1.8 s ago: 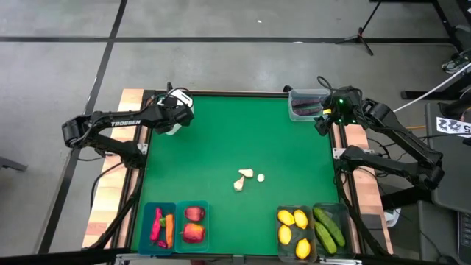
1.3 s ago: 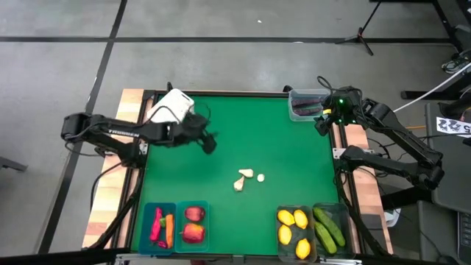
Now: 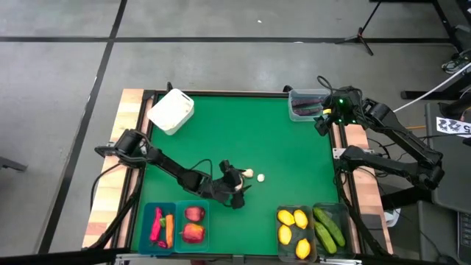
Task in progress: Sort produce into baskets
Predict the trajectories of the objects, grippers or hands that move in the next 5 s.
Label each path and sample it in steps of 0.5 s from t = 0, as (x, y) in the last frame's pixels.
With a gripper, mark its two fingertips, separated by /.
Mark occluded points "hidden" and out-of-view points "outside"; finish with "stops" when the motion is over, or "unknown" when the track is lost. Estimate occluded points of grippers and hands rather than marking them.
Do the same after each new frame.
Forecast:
cream oyster mushroom: (239, 184) (239, 184) (239, 184) (239, 183) (238, 178) (238, 177) (240, 172) hidden hidden hidden hidden
robot's left gripper: (247, 171)/(252, 185) (244, 174)/(249, 187) (243, 174)/(249, 187) (239, 176)/(245, 188) (236, 167)/(242, 178) (238, 171)/(241, 179) (240, 170)/(242, 176) (212, 123)/(218, 128) (174, 108)/(181, 111) (178, 112)/(184, 115) (173, 110)/(184, 116)

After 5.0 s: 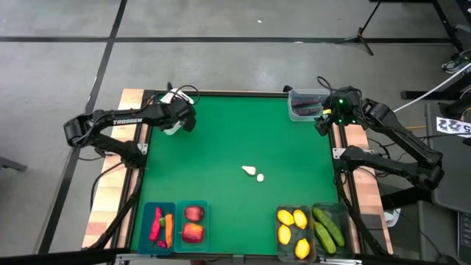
cream oyster mushroom: (249, 170) (249, 170) (249, 170) (249, 170) (249, 170) (249, 168) (247, 158) (242, 143) (196, 110) hidden hidden
robot's left gripper: (173, 110)/(184, 116) (222, 122)/(227, 133) (244, 149)/(244, 163) (257, 158)/(255, 171) (255, 164)/(254, 175) (254, 166)/(252, 176) (254, 168)/(254, 172) (248, 144)/(249, 150) (196, 109)/(202, 112) (175, 107)/(184, 110) (186, 111)/(194, 115)

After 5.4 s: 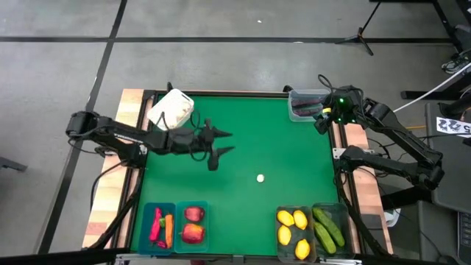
robot's left gripper: (232, 134)/(235, 145) (252, 160)/(251, 172) (263, 168)/(262, 179) (262, 170)/(261, 180) (264, 173)/(263, 183) (266, 175)/(266, 185) (266, 177)/(266, 182) (264, 158)/(265, 163) (230, 121)/(232, 125) (191, 108)/(196, 110) (180, 106)/(186, 108)

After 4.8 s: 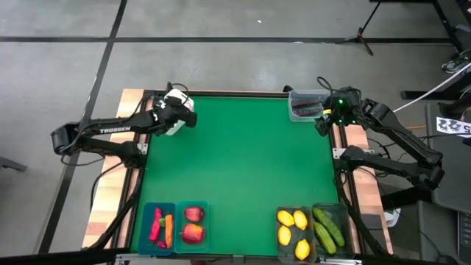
robot's left gripper: (181, 106)/(186, 108) (180, 106)/(190, 112) (186, 104)/(197, 110) (188, 122)/(191, 136) (191, 143)/(190, 158) (190, 153)/(188, 168) (188, 149)/(186, 164) (184, 148)/(182, 162) stops
robot's right gripper: (315, 120)/(324, 111) (315, 120)/(324, 111) (315, 120)/(324, 112) (314, 135)/(314, 123) (305, 138)/(303, 127) (297, 156)/(293, 145) (294, 159)/(292, 147) (292, 162)/(290, 151) (291, 160)/(290, 149) stops

